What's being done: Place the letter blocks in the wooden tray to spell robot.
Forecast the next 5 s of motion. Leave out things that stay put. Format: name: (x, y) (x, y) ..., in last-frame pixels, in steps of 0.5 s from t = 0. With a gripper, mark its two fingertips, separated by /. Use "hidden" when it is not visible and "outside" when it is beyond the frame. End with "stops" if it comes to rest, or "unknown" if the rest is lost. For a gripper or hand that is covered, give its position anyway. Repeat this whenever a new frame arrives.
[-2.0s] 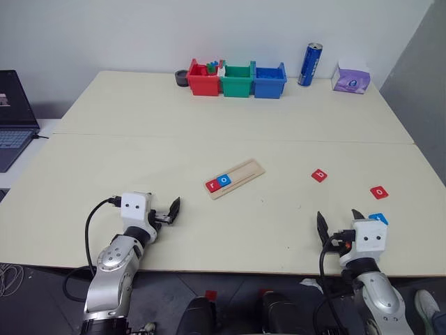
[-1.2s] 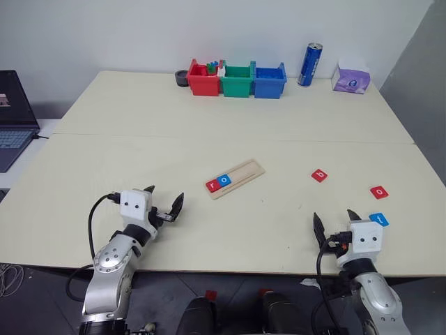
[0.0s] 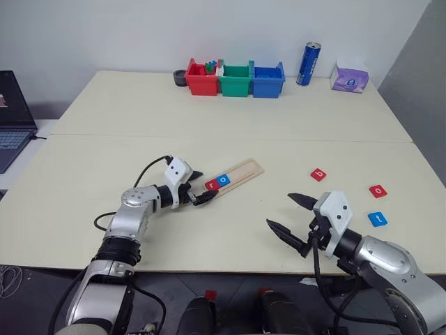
wooden tray: (233, 179) (233, 179) (233, 179) (233, 179) (236, 184) (254, 216) (270, 223) stops
red letter r block: (213, 186) (213, 186) (213, 186) (212, 185) (214, 189) (226, 214) (241, 218) stops
blue letter o block: (224, 180) (224, 180) (224, 180) (223, 180) (225, 185) (240, 214) (255, 219) stops
left gripper: (203, 173)/(219, 191) (210, 169)/(225, 187) (212, 171)/(227, 190) (214, 175)/(227, 194) (216, 180)/(227, 199) (233, 204)/(235, 230) (249, 208)/(249, 234) (254, 207)/(254, 234) (254, 207)/(255, 234) (229, 184)/(234, 211) (216, 198)/(221, 228)
right gripper: (266, 219)/(287, 195) (264, 221)/(286, 195) (259, 220)/(281, 193) (255, 224)/(276, 196) (257, 231)/(278, 201) (277, 256)/(293, 223) (289, 255)/(307, 224) (296, 258)/(315, 228) (298, 255)/(318, 225) (312, 197)/(337, 178) (307, 175)/(328, 166)

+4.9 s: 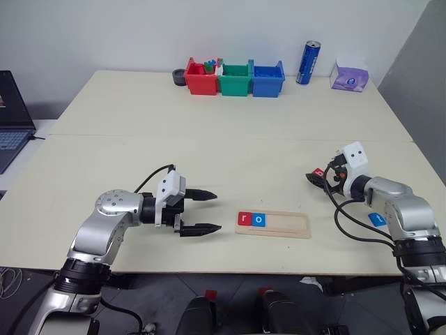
red letter b block: (319, 175) (319, 174) (324, 195) (329, 216) (332, 226) (332, 226) (334, 224) (294, 219) (278, 219) (274, 220) (272, 219)
left gripper: (217, 197)/(222, 227) (213, 202)/(217, 234) (217, 204)/(220, 236) (221, 205)/(223, 237) (224, 205)/(225, 238) (226, 204)/(228, 237) (224, 207)/(226, 239) (212, 207)/(214, 238) (210, 208)/(213, 240) (212, 208)/(215, 240) (214, 207)/(216, 239)
right gripper: (306, 174)/(329, 165) (311, 175)/(325, 170) (315, 195)/(330, 190) (320, 215)/(336, 210) (319, 225)/(338, 211) (321, 233)/(335, 209) (324, 229)/(329, 214) (284, 225)/(286, 211) (268, 224)/(270, 211) (265, 225)/(267, 211) (264, 224)/(265, 206)

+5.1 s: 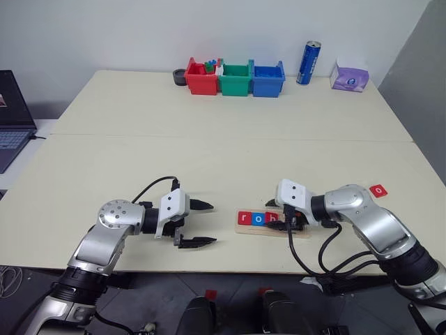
right gripper: (264, 224)/(265, 205) (261, 225)/(267, 195) (256, 213)/(257, 211) (260, 221)/(261, 218) (272, 221)/(273, 218) (284, 223)/(285, 221) (276, 221)/(277, 218) (294, 199)/(301, 189) (352, 186)/(369, 178) (361, 185)/(387, 181) (361, 193)/(377, 191)

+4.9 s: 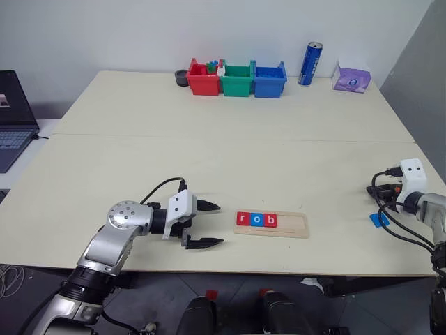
red letter o block: (380, 191) (351, 214) (333, 224) (329, 225) (327, 224) (321, 221) (309, 216) (287, 217) (285, 219) stops
right gripper: (367, 188)/(383, 186) (339, 212)/(355, 209) (323, 213)/(345, 211) (321, 227)/(340, 210) (321, 240)/(331, 215) (319, 234)/(324, 214) (309, 224)/(311, 209) (289, 225)/(290, 209) (287, 227)/(288, 212) (286, 229)/(286, 209) (285, 225)/(283, 197)

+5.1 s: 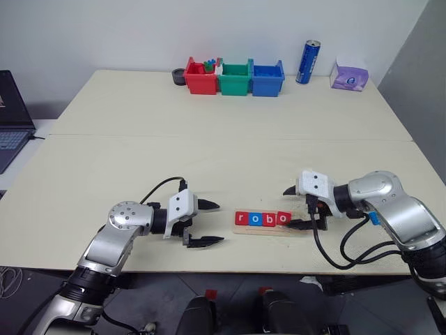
blue letter t block: (376, 218) hidden hidden (376, 218) hidden hidden hidden hidden (376, 216) (343, 218) (328, 218)
right gripper: (284, 224)/(283, 194) (281, 202)/(282, 200) (278, 211)/(279, 209) (286, 207)/(286, 204) (295, 222)/(295, 220) (286, 224)/(287, 222) (308, 221)/(317, 218) (337, 218)/(356, 214) (360, 216)/(385, 211) (334, 220)/(352, 215) (319, 220)/(336, 215)

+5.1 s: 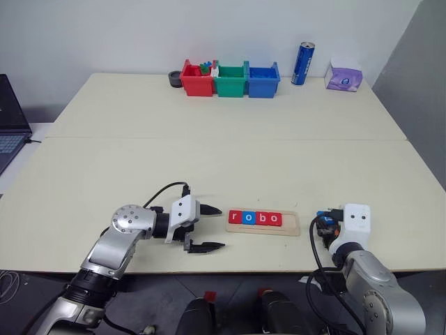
blue letter t block: (325, 218) (326, 218) (327, 218) (324, 219) (303, 219) (296, 220) stops
right gripper: (317, 220)/(334, 215) (316, 222)/(334, 211) (318, 229)/(330, 209) (318, 229)/(324, 210) (302, 228)/(305, 211) (297, 228)/(298, 213) (295, 229)/(296, 214) (294, 229)/(295, 214) (298, 233)/(298, 213) (305, 231)/(306, 218) (303, 227)/(305, 224)

